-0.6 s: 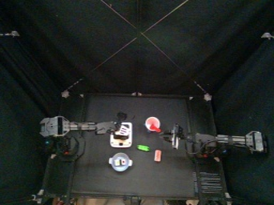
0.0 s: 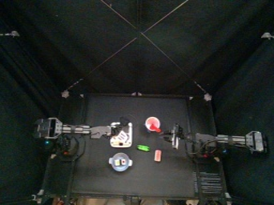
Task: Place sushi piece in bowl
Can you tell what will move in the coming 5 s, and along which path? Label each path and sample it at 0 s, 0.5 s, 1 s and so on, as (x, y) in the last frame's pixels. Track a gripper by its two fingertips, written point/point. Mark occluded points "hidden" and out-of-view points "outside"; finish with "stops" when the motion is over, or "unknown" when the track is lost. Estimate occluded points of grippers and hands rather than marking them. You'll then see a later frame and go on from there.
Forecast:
white slotted spatula: (121, 137) (117, 148) (114, 155) (114, 155) (114, 155) (114, 155) (114, 155) (114, 155) (114, 155) (117, 154) (128, 150)
robot's left gripper: (123, 133)/(128, 138) (121, 149)/(122, 158) (120, 150)/(122, 158) (120, 150)/(122, 158) (120, 150)/(122, 158) (120, 150)/(122, 158) (120, 150)/(122, 158) (120, 150)/(122, 158) (120, 150)/(122, 158) (124, 150)/(125, 158) (135, 146)/(137, 154)

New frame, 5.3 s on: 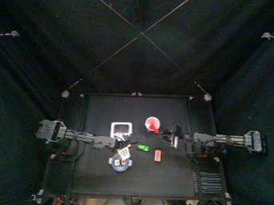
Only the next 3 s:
white slotted spatula: (123, 152) (121, 153) (123, 154) (125, 155) (125, 154) (123, 159) (122, 160)
robot's left gripper: (128, 148)/(130, 156) (125, 149)/(127, 157) (125, 149)/(127, 157) (130, 150)/(134, 158) (124, 152)/(130, 158) (120, 154)/(126, 160) (119, 156)/(125, 161)

